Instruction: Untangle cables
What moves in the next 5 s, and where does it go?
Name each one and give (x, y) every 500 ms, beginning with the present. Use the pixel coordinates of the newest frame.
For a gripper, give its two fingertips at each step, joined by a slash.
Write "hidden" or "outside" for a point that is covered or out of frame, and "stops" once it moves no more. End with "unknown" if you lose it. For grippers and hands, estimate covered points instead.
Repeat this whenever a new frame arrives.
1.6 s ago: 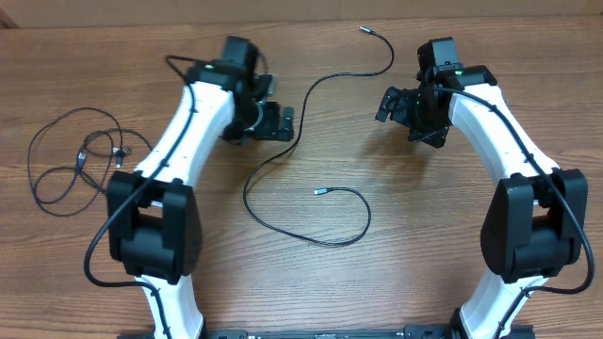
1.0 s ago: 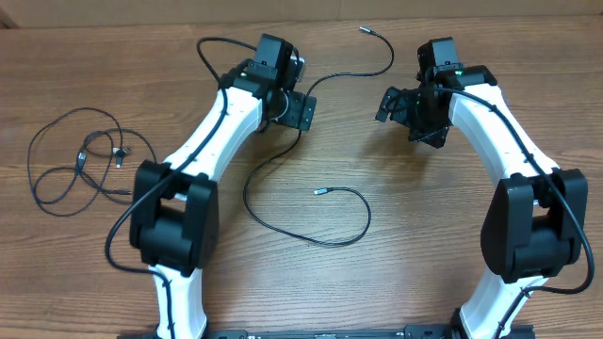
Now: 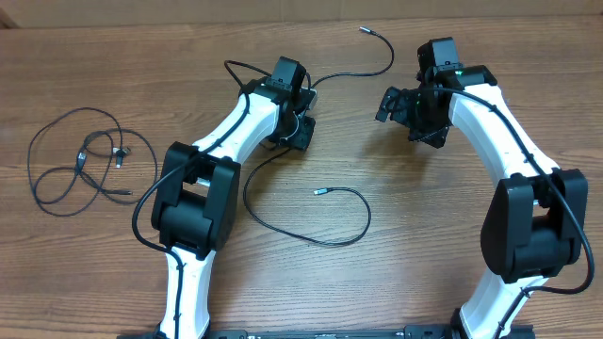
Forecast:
black cable with silver plugs: (303, 153) (303, 153) (302, 154) (245, 114) (245, 127) (260, 160) (273, 193) (268, 194) (249, 181) (231, 147) (175, 129)
robot's left gripper: (293, 138)/(308, 142) (294, 136)/(307, 140) (294, 142)/(295, 142) (272, 6)/(272, 6) (248, 73)/(248, 73) (262, 169)/(270, 170) (241, 179)/(287, 187) (233, 219)/(255, 218) (237, 222)/(237, 222) (223, 149)/(224, 149) (134, 66)/(134, 66)

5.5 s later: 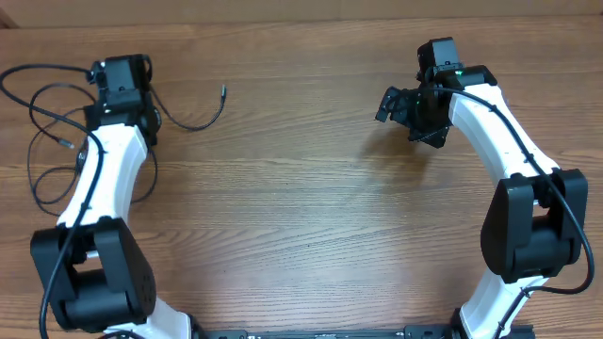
black cable with silver plugs: (119, 111) (106, 137) (102, 145) stops
robot's left gripper: (101, 121)/(102, 121) (74, 137)/(119, 124) (137, 124)/(178, 112) (186, 148)/(221, 138) (193, 147)/(229, 139) (193, 147)/(229, 139) (193, 147)/(229, 139) (189, 148)/(226, 140) (165, 112)/(211, 110) (145, 112)/(195, 108) (176, 175)/(220, 173)

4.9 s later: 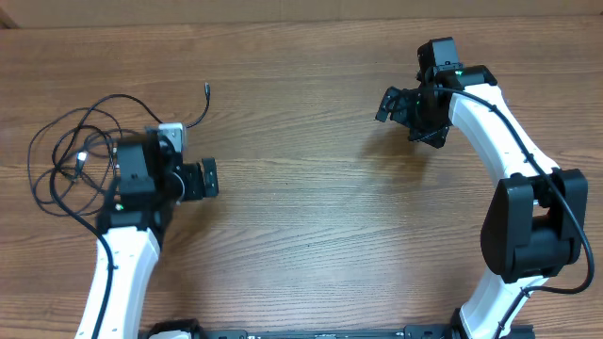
robot's left gripper: (169, 172)/(214, 168) (191, 192)/(233, 192) (194, 223)/(235, 221) (174, 197)/(222, 200) stops
robot's right gripper: (379, 118)/(417, 136) (379, 118)/(417, 136) (379, 118)/(417, 136) (379, 118)/(417, 136) (379, 118)/(417, 136) (379, 118)/(417, 136) (379, 111)/(418, 129) (451, 102)/(500, 111) (488, 206)/(537, 204) (453, 243)/(497, 245) (454, 216)/(493, 203)

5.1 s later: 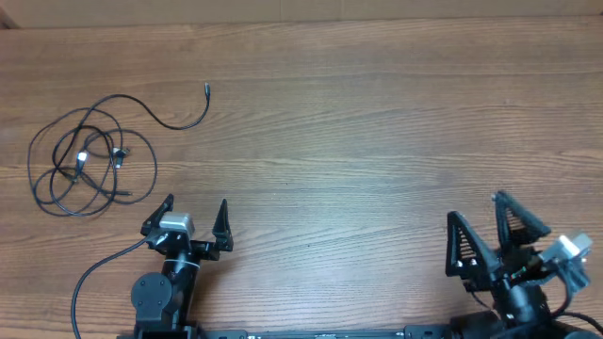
robot's right gripper: (454, 209)/(496, 190) (429, 211)/(488, 180) (405, 201)/(452, 182) stops

